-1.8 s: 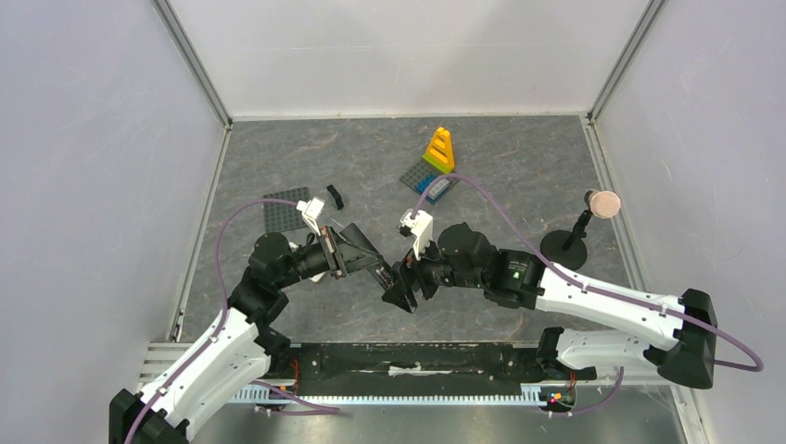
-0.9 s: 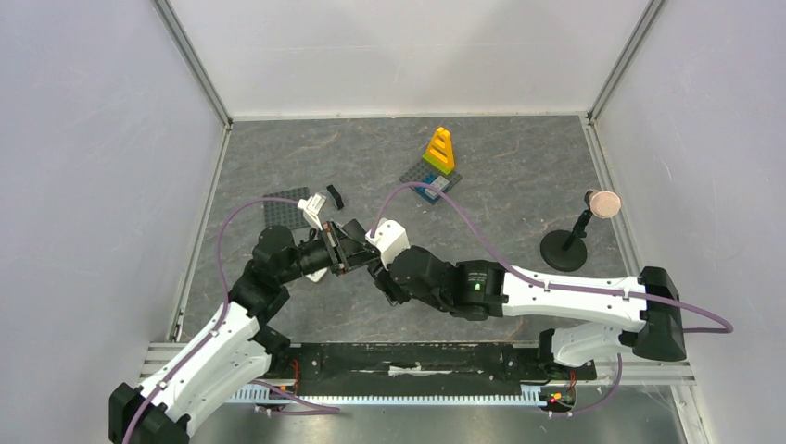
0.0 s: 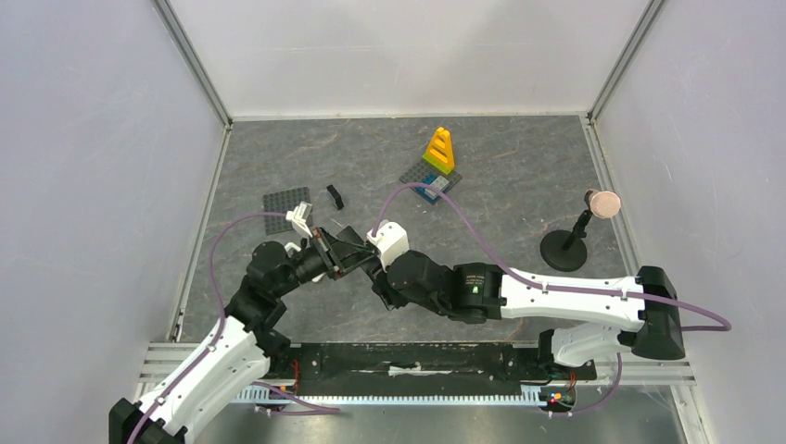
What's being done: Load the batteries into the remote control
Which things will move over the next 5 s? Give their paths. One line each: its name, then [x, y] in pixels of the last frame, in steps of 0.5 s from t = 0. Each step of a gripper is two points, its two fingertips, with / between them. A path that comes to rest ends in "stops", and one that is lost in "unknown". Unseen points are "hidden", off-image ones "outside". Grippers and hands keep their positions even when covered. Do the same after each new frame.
black remote control: [367, 258] [356, 265] [346, 272] [343, 273] [343, 274] [346, 271] [350, 264] [352, 258] stops
robot's left gripper: [375, 250]/[376, 249] [364, 258]/[365, 257] [348, 265]/[349, 264] [344, 267]/[346, 265] [344, 266]/[345, 265] [348, 264]/[350, 263] [356, 253]/[358, 252] stops
robot's right gripper: [374, 285]/[387, 273] [389, 286]/[416, 265] [410, 292]/[431, 274] [409, 292]/[425, 274] [410, 288]/[422, 276] [418, 283]/[427, 274] [386, 282]/[393, 271] [378, 288]/[387, 278] [368, 284]/[378, 273] stops

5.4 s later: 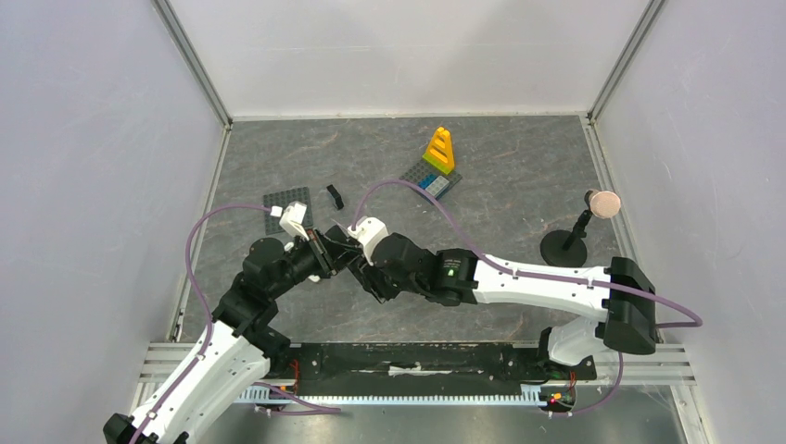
black remote control: [355, 256] [354, 258] [352, 260] [352, 261] [352, 261] [354, 261] [358, 261] [360, 264] [363, 267] stops
robot's left gripper: [359, 249]/[361, 249] [359, 251]/[360, 251] [358, 252]/[360, 252] [359, 253]/[360, 253] [360, 254]/[361, 254] [361, 252]/[362, 252] [363, 252]/[364, 252] [366, 258]/[367, 257] [369, 258]/[370, 258] [374, 262]/[375, 262] [375, 262]/[376, 261]
robot's right gripper: [366, 284]/[375, 274] [365, 286]/[375, 276] [365, 284]/[375, 275] [365, 286]/[374, 276] [365, 287]/[375, 277] [365, 283]/[375, 273] [367, 282]/[377, 273] [358, 283]/[382, 263] [383, 295]/[400, 278] [390, 307]/[402, 294] [387, 302]/[399, 291]

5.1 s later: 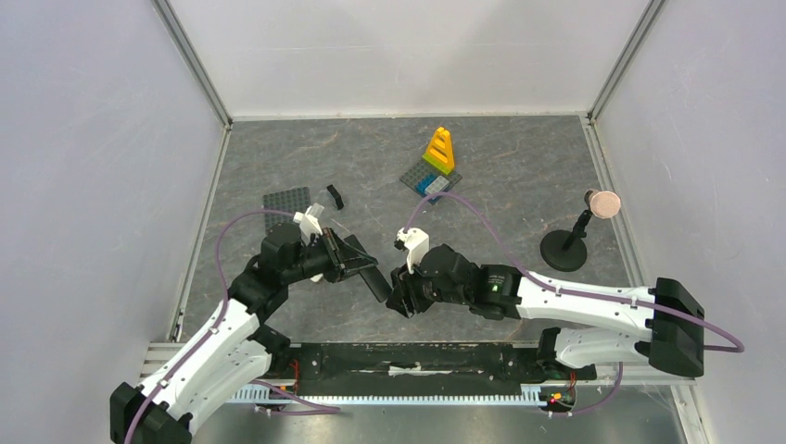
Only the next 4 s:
black remote control: [368, 267] [366, 267] [363, 272] [361, 276] [359, 278] [368, 264] [374, 253] [365, 259] [366, 261]
robot's left gripper: [375, 262]/[376, 261] [372, 259]/[373, 258] [373, 261]/[374, 261] [373, 275]/[373, 276] [372, 273]/[372, 275] [347, 254]/[360, 256] [289, 261]/[311, 252] [283, 275]/[306, 264] [282, 287]/[305, 273]
robot's right gripper: [387, 301]/[399, 291] [385, 299]/[398, 288] [391, 314]/[404, 290] [367, 306]/[376, 287] [363, 302]/[364, 298] [373, 282]/[376, 280] [378, 264]/[381, 261] [365, 256]/[368, 253] [357, 266]/[370, 257]

